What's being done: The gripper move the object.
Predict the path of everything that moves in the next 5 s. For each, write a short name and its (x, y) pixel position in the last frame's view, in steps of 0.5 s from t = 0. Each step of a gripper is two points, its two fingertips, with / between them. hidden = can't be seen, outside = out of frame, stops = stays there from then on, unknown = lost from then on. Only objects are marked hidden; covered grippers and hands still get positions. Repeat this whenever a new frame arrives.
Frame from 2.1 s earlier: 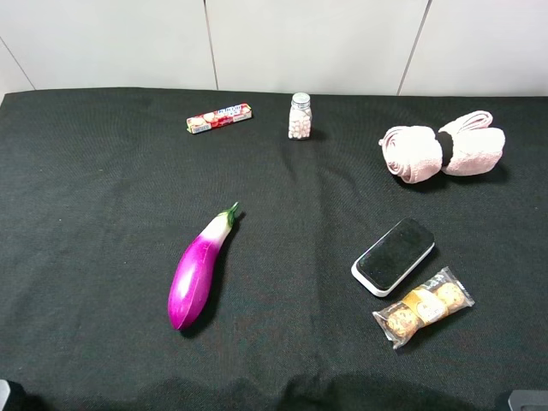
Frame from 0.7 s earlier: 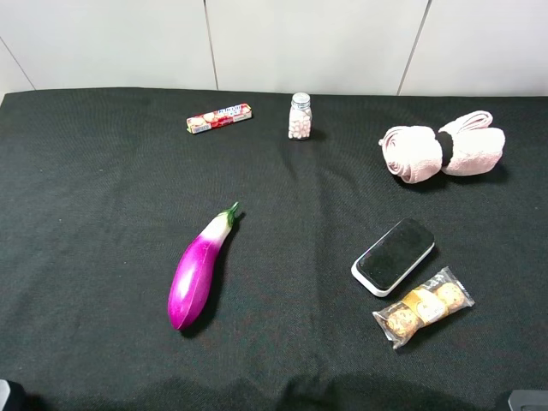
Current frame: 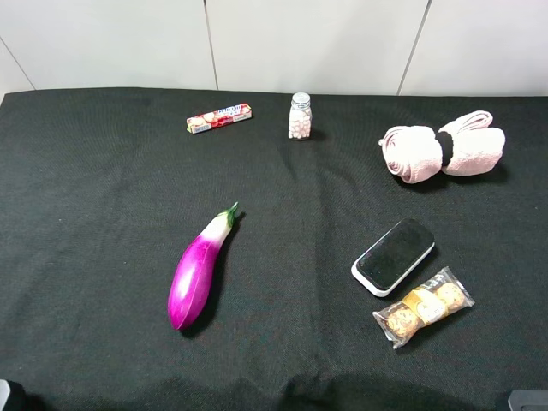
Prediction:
black robot gripper: outside outside outside outside (383, 63)/(377, 52) (335, 67)/(329, 57) (303, 82)/(298, 73) (285, 100)/(282, 90) (280, 115)/(281, 100) (280, 125)/(285, 105) (285, 126)/(290, 109)

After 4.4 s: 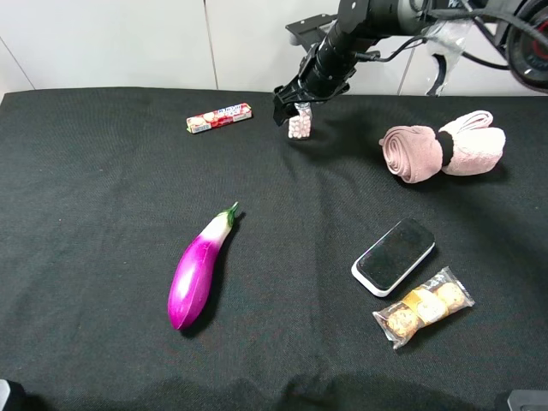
small jar of pink candies: (300, 116) (302, 116) (304, 116) (305, 115) (311, 107) (321, 99) (300, 102) (259, 110) (211, 132) (159, 161) (133, 195)
black robot gripper: (279, 125)/(284, 104) (284, 126)/(289, 109) (290, 127)/(294, 113) (292, 125)/(297, 113) (296, 116)/(302, 105) (305, 108)/(312, 97) (282, 112)/(291, 100) (242, 121)/(251, 108) (195, 145)/(205, 130) (143, 177)/(155, 160) (121, 211)/(133, 193)

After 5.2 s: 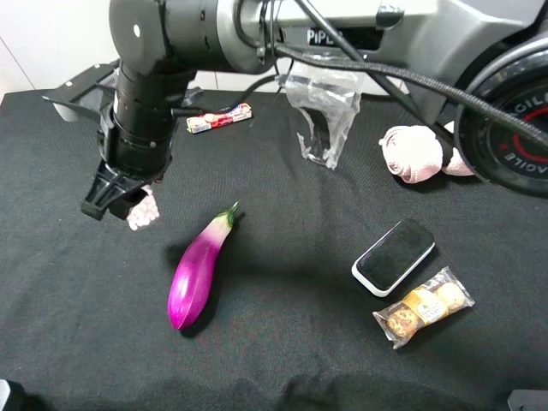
small jar of pink candies: (134, 203) (149, 219) (154, 224) (157, 226) stops
black robot gripper: (123, 219)/(135, 201) (141, 235)/(152, 218) (146, 240)/(156, 222) (147, 246)/(158, 221) (146, 253)/(160, 216) (147, 247)/(160, 208) (162, 237)/(171, 199) (200, 214)/(198, 189) (228, 185)/(222, 168) (279, 155)/(268, 143) (366, 138)/(352, 125)

